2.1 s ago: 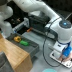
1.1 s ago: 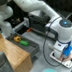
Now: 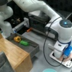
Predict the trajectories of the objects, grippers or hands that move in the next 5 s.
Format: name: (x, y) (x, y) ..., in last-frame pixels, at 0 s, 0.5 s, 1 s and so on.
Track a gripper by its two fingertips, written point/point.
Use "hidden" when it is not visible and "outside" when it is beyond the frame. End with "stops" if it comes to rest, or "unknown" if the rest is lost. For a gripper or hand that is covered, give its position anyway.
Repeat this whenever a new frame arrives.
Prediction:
orange toy carrot: hidden hidden hidden hidden hidden (63, 47) (62, 45) (61, 44) (59, 43) (54, 43) (45, 44)
gripper: (61, 55)/(66, 49) (63, 53)/(65, 51) (63, 53)/(65, 51) (64, 51)/(66, 48) (64, 50)/(65, 47) (65, 49)/(64, 46) (64, 48)/(62, 45) (64, 45)/(61, 43) (62, 45)/(58, 43) (57, 44)/(53, 42) (47, 46)/(43, 44)

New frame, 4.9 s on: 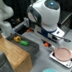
orange toy carrot: (47, 44) (41, 44) (35, 44) (32, 44) (29, 44) (28, 45) (29, 46) (30, 47) stops
gripper: (49, 46)/(45, 44) (41, 45)/(37, 43) (38, 44)/(35, 42) (34, 44)/(30, 42) (31, 45)/(27, 43) (30, 46)/(27, 44) (31, 46)/(27, 44) (33, 47)/(25, 43) (33, 47)/(25, 42) (35, 47)/(30, 41) (37, 45)/(36, 38)

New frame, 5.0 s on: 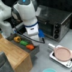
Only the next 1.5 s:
gripper: (37, 45)/(36, 38) (36, 40)/(39, 33) (36, 37)/(42, 31) (37, 34)/(44, 28)

